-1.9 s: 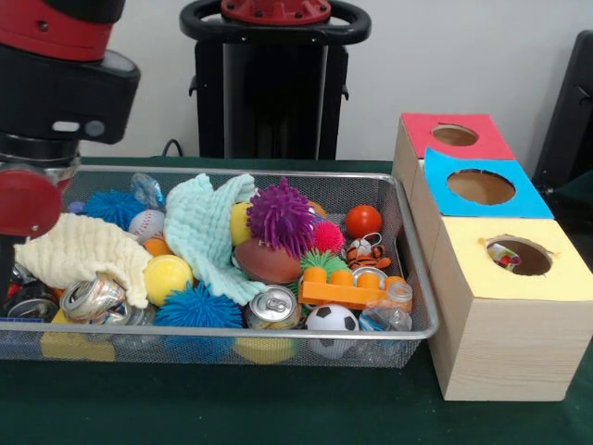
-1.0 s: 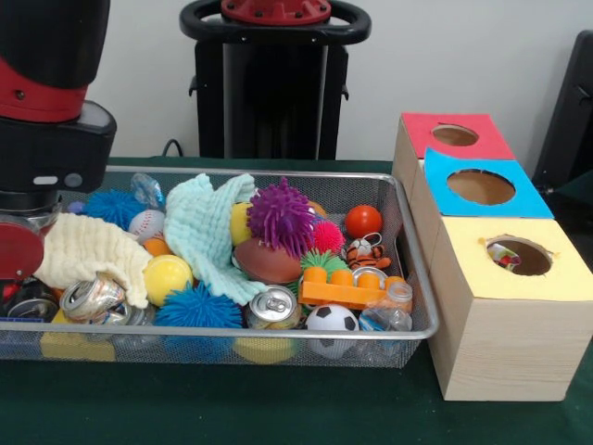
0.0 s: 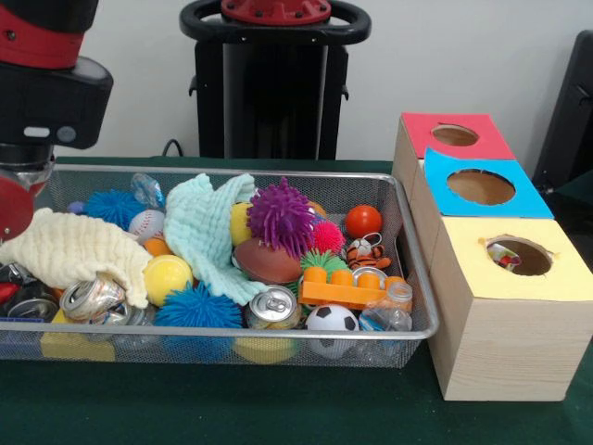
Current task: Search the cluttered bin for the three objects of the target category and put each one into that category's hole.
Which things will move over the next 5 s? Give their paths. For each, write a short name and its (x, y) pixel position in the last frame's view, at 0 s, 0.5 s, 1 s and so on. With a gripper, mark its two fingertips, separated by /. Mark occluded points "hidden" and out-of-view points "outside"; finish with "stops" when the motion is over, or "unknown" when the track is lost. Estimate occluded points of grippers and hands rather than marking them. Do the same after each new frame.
cream cloth: (76, 254) (76, 254) (76, 254) (76, 254) (76, 254) (76, 254) (75, 253) (75, 252) (74, 250) (76, 243) (82, 237)
large yellow ball: (168, 280) (168, 280) (168, 280) (168, 280) (168, 280) (168, 280) (168, 280) (168, 280) (166, 280) (178, 271) (181, 267)
gripper: outside outside (47, 241)/(47, 241) (73, 249)/(73, 249) (74, 272)/(74, 272) (77, 298)/(77, 298) (96, 312)/(96, 312) (95, 312)/(95, 312) (95, 311)/(95, 311) (132, 292)/(132, 292) (174, 237)/(174, 237)

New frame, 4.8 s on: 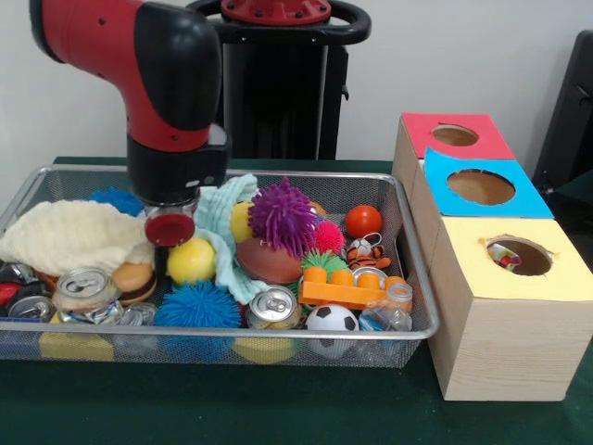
cream cloth: (78, 238) (89, 235) (90, 236) (90, 237) (85, 239) (73, 243) (65, 244) stops
mint green cloth: (218, 234) (215, 228) (211, 221) (210, 233) (202, 243) (182, 262) (164, 265) (145, 263) (144, 261) (153, 261) (153, 261)
large yellow ball: (191, 261) (167, 275) (164, 280) (164, 280) (159, 287) (141, 305) (129, 303) (118, 301) (129, 303) (145, 307) (145, 307)
crushed gold can: (87, 299) (82, 305) (81, 306) (80, 306) (79, 306) (74, 306) (69, 307) stops
small yellow ball: (245, 224) (245, 224) (242, 223) (241, 232) (235, 240) (227, 234) stops
gripper: (159, 264)/(159, 264) (198, 204)/(198, 204) (227, 180)/(227, 180) (220, 218)/(220, 218) (197, 246)/(197, 246) (157, 278)/(157, 278) (131, 269)/(131, 269) (106, 267)/(106, 267) (79, 252)/(79, 252) (132, 190)/(132, 190) (204, 139)/(204, 138)

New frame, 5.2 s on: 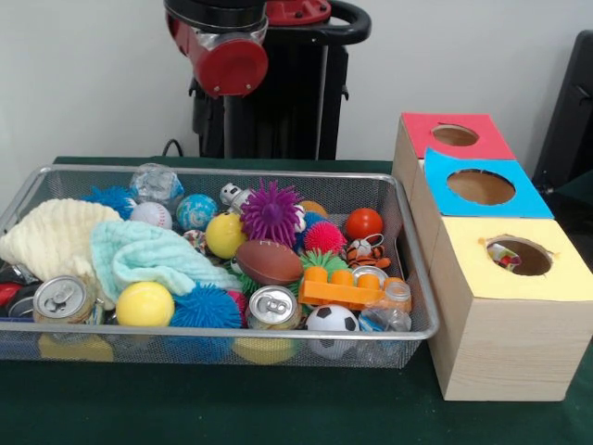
cream cloth: (62, 246) (62, 246) (62, 246) (62, 246) (62, 246) (62, 246) (62, 246) (62, 246) (63, 246) (63, 247) (76, 243)
mint green cloth: (153, 261) (153, 261) (153, 261) (153, 261) (153, 261) (153, 261) (157, 260) (162, 259) (165, 261) (168, 262) (179, 252)
gripper: (201, 141)/(196, 134) (121, 159)/(113, 133) (62, 170)/(59, 145) (54, 198)/(50, 173) (44, 233)/(43, 209) (61, 251)/(59, 226) (96, 253)/(93, 230) (109, 258)/(105, 235) (116, 264)/(114, 250) (115, 259)/(115, 259) (129, 247)/(129, 247)

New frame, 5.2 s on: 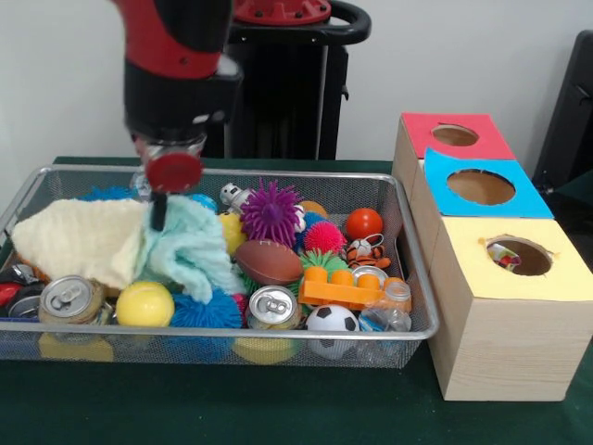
cream cloth: (85, 240) (194, 215) (245, 209) (250, 205) (287, 187) (326, 176) (305, 196) (280, 217) (272, 233) (281, 234) (285, 235)
mint green cloth: (186, 246) (261, 207) (321, 190) (329, 189) (377, 173) (410, 165) (370, 175) (326, 189) (307, 204) (327, 212) (341, 224)
gripper: (160, 212)/(160, 212) (250, 128)/(250, 128) (296, 118)/(296, 118) (295, 113)/(295, 113) (334, 101)/(334, 101) (405, 77)/(405, 77) (351, 93)/(351, 93) (249, 126)/(249, 126) (244, 160)/(244, 160) (273, 189)/(273, 189) (292, 218)/(292, 218)

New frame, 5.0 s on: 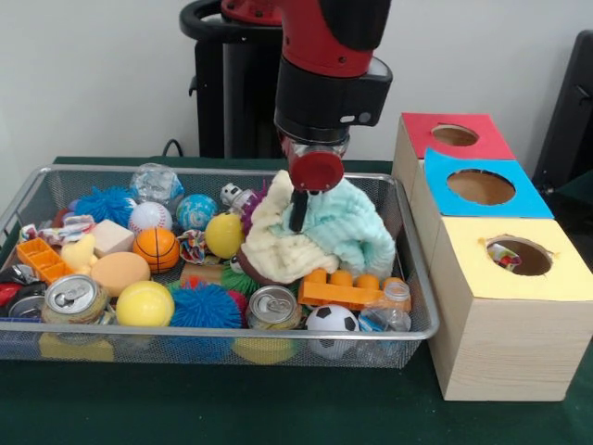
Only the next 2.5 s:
cream cloth: (285, 235) (292, 230) (296, 226) (297, 220) (293, 215) (293, 215)
mint green cloth: (341, 224) (352, 225) (358, 222) (362, 218) stops
gripper: (292, 218)/(292, 218) (307, 227)/(300, 206) (321, 222)/(313, 201) (330, 132)/(321, 110) (319, 62)/(310, 43) (185, 106)/(187, 90)

